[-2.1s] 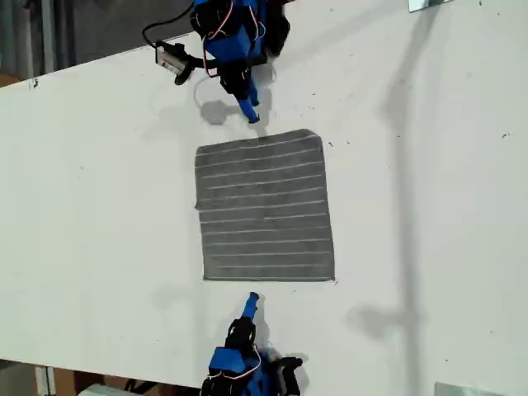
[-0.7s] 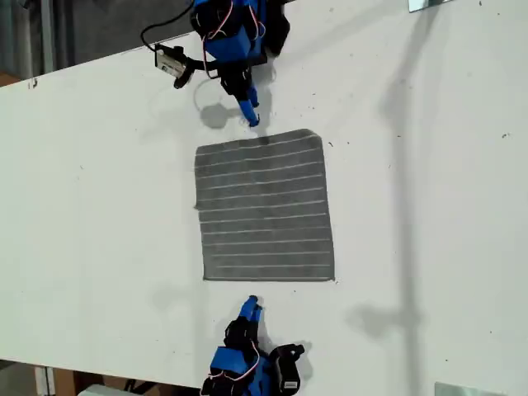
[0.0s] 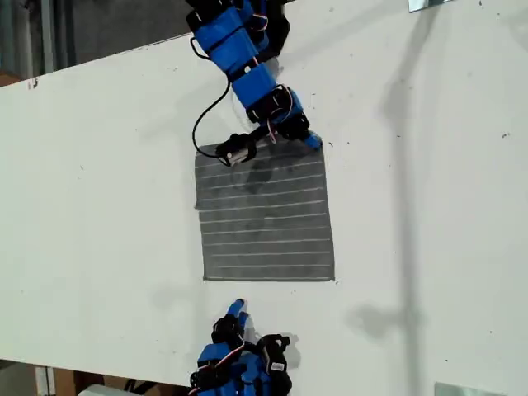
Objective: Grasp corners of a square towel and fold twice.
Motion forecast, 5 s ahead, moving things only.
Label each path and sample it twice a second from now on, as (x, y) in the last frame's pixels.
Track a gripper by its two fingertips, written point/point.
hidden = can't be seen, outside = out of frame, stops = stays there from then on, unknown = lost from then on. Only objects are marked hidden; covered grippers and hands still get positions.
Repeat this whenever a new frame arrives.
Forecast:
grey striped towel: (264, 208) (264, 208) (263, 210) (262, 211) (262, 211) (262, 212) (263, 214) (250, 214) (232, 215) (215, 216) (214, 219)
robot's left gripper: (243, 309)/(242, 301) (243, 310)/(241, 302) (256, 309)/(254, 301) (295, 290)/(299, 276) (321, 280)/(326, 266) (332, 265)/(333, 263) (329, 259)/(330, 258) (284, 254)/(284, 254) (224, 265)/(224, 265) (196, 279)/(196, 279) (200, 284)/(200, 284)
robot's right gripper: (299, 127)/(285, 106) (306, 138)/(297, 124) (294, 154)/(294, 154) (290, 157)/(290, 157) (290, 157)/(290, 157) (290, 157)/(290, 157) (295, 156)/(295, 156) (273, 161)/(273, 160) (206, 162)/(206, 161) (181, 175)/(181, 175) (187, 175)/(187, 175)

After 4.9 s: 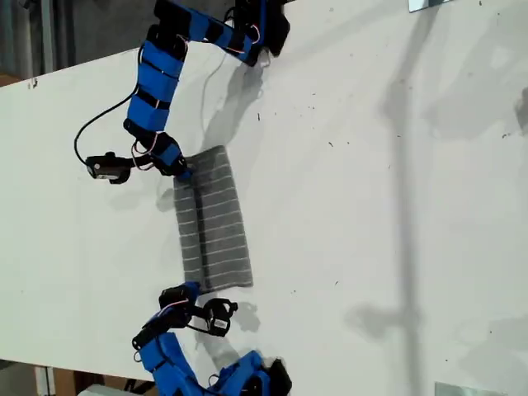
grey striped towel: (213, 219) (220, 216) (222, 215) (223, 214) (223, 213) (223, 212) (222, 209) (214, 191) (204, 176) (202, 188) (195, 179)
robot's left gripper: (197, 285)/(197, 285) (225, 278)/(225, 278) (236, 278)/(236, 278) (243, 276)/(243, 275) (241, 277)/(241, 274) (233, 284)/(234, 271) (228, 303)/(226, 291) (224, 310)/(221, 298) stops
robot's right gripper: (185, 176)/(185, 176) (205, 161)/(205, 161) (223, 159)/(223, 158) (226, 154)/(226, 153) (225, 149)/(219, 134) (214, 141)/(204, 113) (208, 139)/(200, 113) (206, 129)/(206, 128) (207, 113)/(207, 112) (187, 150)/(187, 150) (180, 189)/(180, 188)

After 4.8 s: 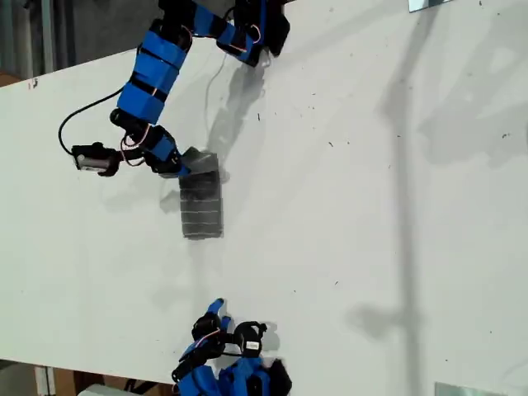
grey striped towel: (201, 195) (186, 156) (174, 116) (184, 128) (189, 133) (185, 127) (180, 127) (180, 128) (179, 131) (178, 133) (186, 141)
robot's right gripper: (182, 175)/(182, 175) (158, 155)/(158, 154) (148, 88)/(148, 87) (161, 123)/(161, 122) (186, 154)/(186, 153) (175, 149)/(175, 149) (159, 142)/(159, 142) (165, 148)/(165, 138) (153, 143)/(154, 119) (162, 120)/(164, 101) (183, 134)/(183, 117)

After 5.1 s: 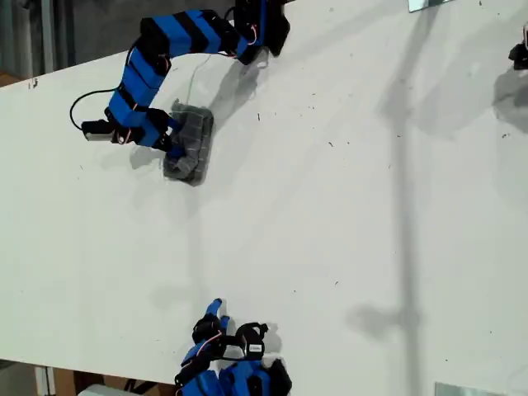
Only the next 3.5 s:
grey striped towel: (188, 144) (212, 158) (236, 172) (248, 179) stops
robot's left gripper: (223, 311)/(219, 300) (223, 311)/(219, 300) (223, 311)/(219, 301) (223, 312)/(219, 301) (223, 312)/(219, 301) (224, 312)/(220, 304) (241, 300)/(240, 299) (251, 303)/(251, 303)
robot's right gripper: (188, 142)/(187, 126) (212, 162)/(207, 146) (234, 181)/(227, 166) (194, 164)/(191, 146) (206, 102)/(211, 86) (230, 114)/(234, 105) (236, 108)/(238, 104) (237, 107)/(238, 103)

